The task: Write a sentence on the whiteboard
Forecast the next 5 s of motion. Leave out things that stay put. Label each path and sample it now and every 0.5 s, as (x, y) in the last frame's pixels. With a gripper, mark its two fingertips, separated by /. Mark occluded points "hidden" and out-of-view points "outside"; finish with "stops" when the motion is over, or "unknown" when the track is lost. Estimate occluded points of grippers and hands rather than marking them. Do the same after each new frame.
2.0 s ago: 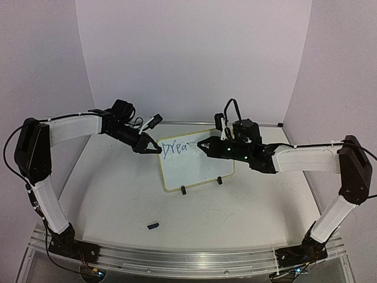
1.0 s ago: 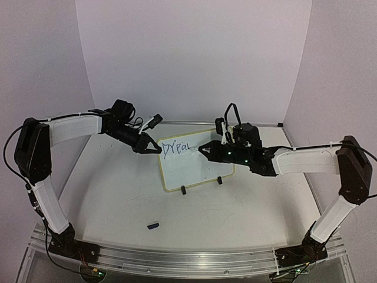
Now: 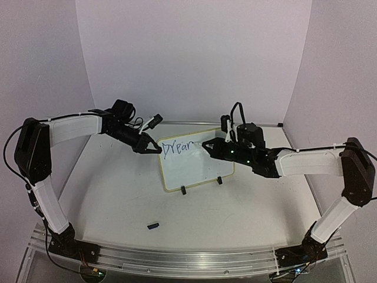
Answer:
white marker pen: (203, 145) (204, 150) (203, 147) (204, 144) (206, 142) (208, 147) (210, 145) (213, 142) (213, 144) (211, 143) (210, 143)
right gripper: (202, 146)/(203, 143) (203, 152)/(204, 149) (202, 147)/(203, 145) (203, 145)/(204, 143) (206, 143)/(206, 140) (207, 147)/(208, 145) (209, 146)/(210, 143) (212, 143)/(213, 141) (212, 144)/(213, 142) (211, 144)/(211, 141) (209, 144)/(210, 141)

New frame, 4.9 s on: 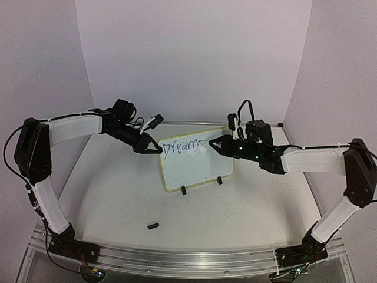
white marker pen: (210, 143) (211, 144) (212, 146) (212, 147) (216, 144) (224, 139) (227, 137) (225, 139) stops
right gripper: (209, 144)/(209, 141) (210, 146)/(211, 143) (211, 147)/(212, 144) (211, 148)/(212, 146) (215, 145)/(216, 142) (223, 140)/(223, 137) (226, 139)/(226, 136) (224, 140)/(225, 137) stops

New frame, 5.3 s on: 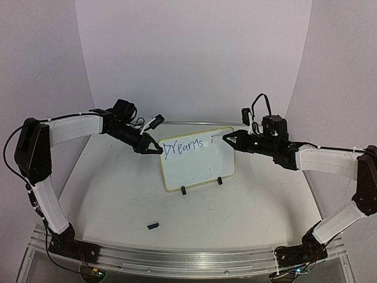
white marker pen: (224, 138) (223, 137) (224, 137) (226, 138) (225, 140) (225, 142) (226, 143) (226, 140) (229, 139) (230, 144) (230, 144)
right gripper: (223, 139)/(223, 136) (222, 138)/(222, 135) (223, 138)/(224, 135) (225, 139)/(226, 136) (224, 141)/(225, 138) (225, 143)/(225, 140) (225, 144)/(226, 142) (225, 141)/(226, 138) (228, 139)/(229, 137) (228, 145)/(229, 143) (229, 144)/(230, 142)

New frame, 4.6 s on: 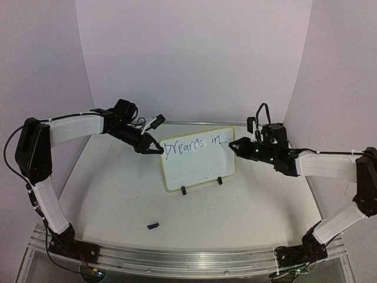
white marker pen: (230, 145) (230, 143) (231, 142) (232, 140) (234, 137) (233, 137) (232, 141) stops
right gripper: (229, 146)/(229, 143) (229, 144)/(230, 142) (230, 143)/(230, 140) (231, 141)/(231, 138) (233, 138)/(233, 135) (232, 137)/(232, 135) (231, 141)/(232, 139) stops

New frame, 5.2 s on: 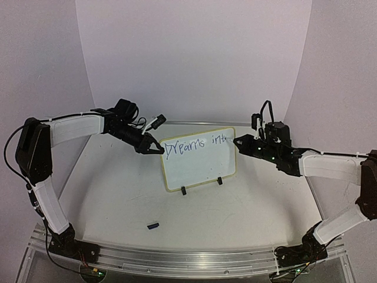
white marker pen: (234, 141) (236, 142) (236, 140) (235, 140) (233, 140) (229, 140) (208, 152) (182, 165) (176, 168) stops
right gripper: (233, 142)/(234, 139) (235, 143)/(235, 140) (235, 141)/(236, 139) (234, 141)/(235, 138) (232, 141)/(233, 138) (228, 141)/(228, 138) (206, 153)/(207, 150) (182, 167)/(182, 164) (175, 169)/(176, 167) (177, 170)/(177, 168) (177, 172)/(177, 169)

